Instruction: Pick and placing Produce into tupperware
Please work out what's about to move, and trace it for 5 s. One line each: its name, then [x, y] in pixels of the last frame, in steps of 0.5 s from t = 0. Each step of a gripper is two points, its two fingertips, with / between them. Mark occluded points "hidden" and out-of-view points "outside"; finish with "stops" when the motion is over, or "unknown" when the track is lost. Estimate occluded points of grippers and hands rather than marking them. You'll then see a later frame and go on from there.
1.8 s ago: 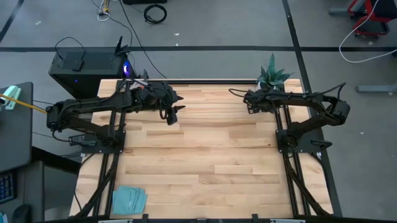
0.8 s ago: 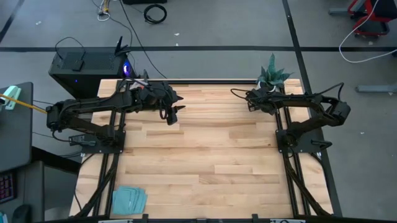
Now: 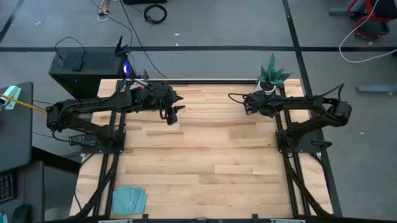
green striped toy watermelon: hidden hidden hidden [218, 113] [216, 115] [216, 115] [211, 117] [206, 118] [197, 112] [183, 101] [177, 87]
robot's left gripper: [183, 99]/[185, 106] [183, 99]/[185, 106] [183, 99]/[185, 106] [183, 99]/[185, 106] [184, 98]/[185, 105] [184, 96]/[185, 106] [187, 105]/[187, 116] [192, 107]/[191, 117] [196, 112]/[194, 123] [188, 110]/[188, 120] [177, 96]/[180, 103]
robot's right gripper: [256, 106]/[266, 104] [248, 110]/[256, 107] [230, 110]/[238, 105] [218, 117]/[224, 108] [217, 120]/[221, 110] [216, 119]/[221, 110] [212, 122]/[214, 111] [208, 123]/[209, 112] [208, 121]/[208, 114] [209, 115]/[209, 115] [212, 109]/[213, 109]

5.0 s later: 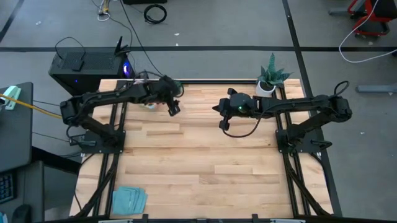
robot's left gripper: [176, 95]/[180, 102] [172, 84]/[176, 90] [171, 85]/[176, 91] [170, 87]/[174, 93] [168, 85]/[173, 92] [167, 82]/[174, 92] [168, 82]/[174, 93] [171, 87]/[177, 98] [176, 82]/[182, 93] [179, 80]/[185, 91] [177, 85]/[182, 92]
robot's right gripper: [213, 109]/[213, 109] [214, 106]/[214, 106] [217, 97]/[217, 96] [218, 94]/[219, 93] stops

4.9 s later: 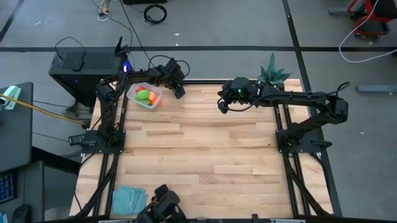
robot's left gripper: [178, 84]/[183, 92] [177, 86]/[182, 92] [176, 81]/[181, 88] [165, 75]/[171, 82] [149, 88]/[156, 96] [148, 93]/[155, 100] [149, 93]/[156, 100] [148, 92]/[156, 100] [147, 91]/[156, 100] [157, 92]/[157, 92] [157, 89]/[158, 89]

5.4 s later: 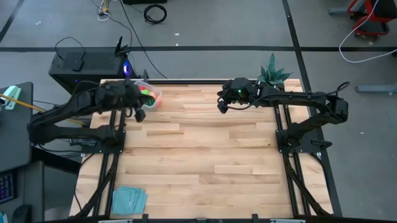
robot's left gripper: [152, 97]/[152, 98] [155, 111]/[155, 111] [155, 118]/[155, 119] [152, 121]/[152, 121] [151, 121]/[151, 121] [153, 124]/[153, 124] stops
robot's right gripper: [217, 94]/[218, 93] [213, 93]/[213, 93] [227, 114]/[226, 114] [251, 118]/[251, 118] [266, 119]/[266, 119] [264, 122]/[264, 121] [253, 125]/[253, 125] stops

